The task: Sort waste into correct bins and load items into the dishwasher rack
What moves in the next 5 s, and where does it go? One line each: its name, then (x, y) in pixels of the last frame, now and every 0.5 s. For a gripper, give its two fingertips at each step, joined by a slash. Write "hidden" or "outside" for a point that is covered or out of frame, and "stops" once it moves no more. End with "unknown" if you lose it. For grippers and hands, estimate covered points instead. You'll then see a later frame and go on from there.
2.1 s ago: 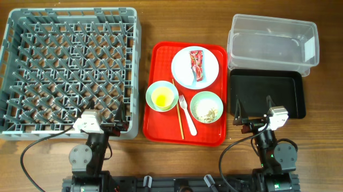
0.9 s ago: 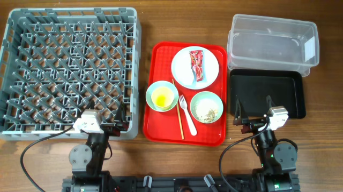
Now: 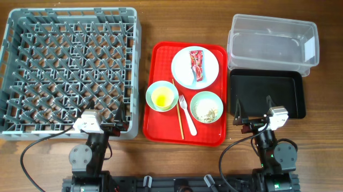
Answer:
crumpled white napkin: (188, 74) (188, 74) (188, 74) (188, 74) (188, 74) (188, 74) hidden hidden (256, 52) hidden (267, 53)
robot's left gripper: (94, 101)/(121, 103) (96, 105)/(122, 105) (91, 100)/(119, 96) (93, 101)/(120, 97) (93, 101)/(120, 96) (93, 101)/(120, 96) (93, 101)/(120, 97) stops
robot's right gripper: (239, 99)/(266, 96) (238, 100)/(265, 97) (237, 87)/(264, 86) (226, 69)/(253, 68) (198, 63)/(224, 59) (183, 70)/(203, 71) (182, 79)/(194, 81) (196, 72)/(197, 72) (246, 25)/(267, 35) (195, 51)/(217, 49) (194, 75)/(208, 74)

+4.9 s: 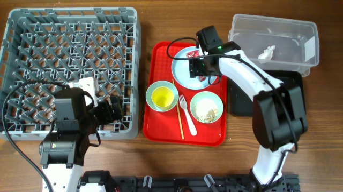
red snack wrapper: (197, 65) (198, 65) (234, 53) (249, 48) stops
light green bowl: (206, 107) (206, 107) (206, 107) (206, 107) (206, 107) (206, 107) (206, 107) (220, 92) (238, 86) (243, 86) (254, 78)
rice and food scraps: (207, 111) (207, 111) (207, 111) (207, 111) (207, 111) (207, 111) (207, 111) (221, 96) (242, 95) (248, 102) (249, 99)
robot's right gripper: (192, 72)/(209, 71) (201, 77)/(202, 77) (247, 32)/(261, 43) (233, 53)/(258, 63) (203, 94)/(224, 94) (184, 105)/(197, 104) (190, 108)/(192, 108) (198, 94)/(198, 94) (233, 79)/(233, 79) (250, 75)/(250, 75) (263, 67)/(263, 68)

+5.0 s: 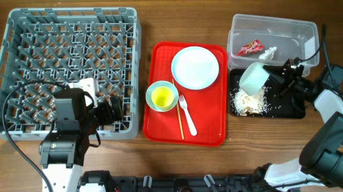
light green bowl: (254, 78) (255, 80) (256, 82) (228, 67) (199, 69) (193, 67) stops
yellow cup: (162, 98) (162, 98) (162, 98) (162, 98) (162, 98) (162, 98) (160, 99) (160, 99) (174, 74) (159, 71) (151, 76)
robot's left gripper: (93, 105)/(121, 100) (94, 105)/(121, 100) (94, 105)/(121, 100) (94, 105)/(121, 100) (94, 105)/(121, 100) (94, 105)/(121, 100) (94, 105)/(121, 100) (94, 105)/(121, 100) (96, 101)/(123, 97) (146, 69)/(154, 82) (155, 75)/(156, 95)
robot's right gripper: (263, 67)/(263, 68) (265, 64)/(265, 64) (258, 74)/(258, 74) (219, 69)/(220, 69) (190, 69)/(190, 69) (171, 85)/(181, 82) (172, 76)/(182, 74) (170, 97)/(174, 97) (186, 75)/(187, 75) (170, 73)/(170, 73) (163, 79)/(163, 79)

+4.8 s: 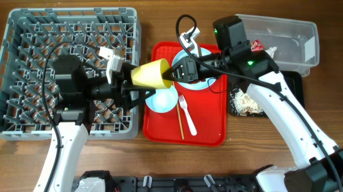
yellow cup: (152, 75) (151, 77) (135, 75) (119, 72) (98, 75) (80, 96) (85, 104) (89, 105) stops
robot's left gripper: (152, 74)/(154, 91) (155, 70)/(155, 93) (155, 74)/(155, 87) (127, 63)/(131, 68) (94, 82)/(102, 75) (70, 105)/(81, 95) (73, 111)/(90, 97) (76, 92)/(98, 76) (159, 76)/(184, 87) (172, 105)/(181, 109) (175, 109)/(176, 109)
robot's right gripper: (164, 77)/(164, 77) (162, 79)/(162, 79) (162, 80)/(163, 80) (192, 72)/(196, 73) (224, 80)/(229, 81) (226, 80)/(231, 81) (226, 80)/(231, 81) (216, 81)/(241, 85) (245, 76)/(273, 88) (250, 76)/(277, 89) (250, 78)/(277, 91)

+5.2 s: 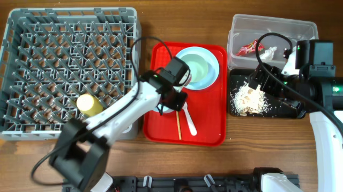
light green bowl: (193, 67) (193, 67) (193, 67) (193, 67) (193, 67) (193, 67) (193, 67) (193, 67) (153, 38) (117, 37) (106, 42)
light blue bowl: (163, 97) (120, 57) (109, 60) (103, 67) (100, 75) (99, 78) stops
robot's left gripper: (178, 103)/(178, 103) (129, 56)/(129, 56) (110, 57)/(110, 57) (92, 80)/(98, 66) (77, 69)/(90, 55) (164, 32)/(191, 39) (197, 65)/(217, 73) (199, 74)/(199, 74) (179, 40)/(179, 40) (124, 31)/(124, 31) (105, 38)/(106, 34)
robot's right gripper: (250, 78)/(277, 91) (250, 78)/(277, 92) (250, 79)/(277, 92) (250, 79)/(277, 92) (250, 79)/(277, 92) (260, 87)/(290, 101) stops

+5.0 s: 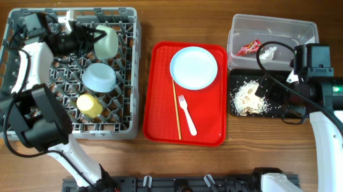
light green bowl: (106, 42) (100, 45) stops
wooden chopstick: (177, 109) (177, 109) (177, 109) (177, 109) (175, 109) (169, 109) (165, 102) (151, 74) (133, 74) (129, 76) (129, 77)
robot's left gripper: (105, 38)/(106, 34) (70, 53)/(76, 36) (137, 44)/(161, 42) (161, 105)/(186, 101) (154, 115)/(177, 113) (161, 117)/(181, 116) (168, 116)/(168, 116) (145, 76)/(145, 76) (116, 76)/(131, 76) (148, 79)/(174, 77) (177, 109)/(201, 112)

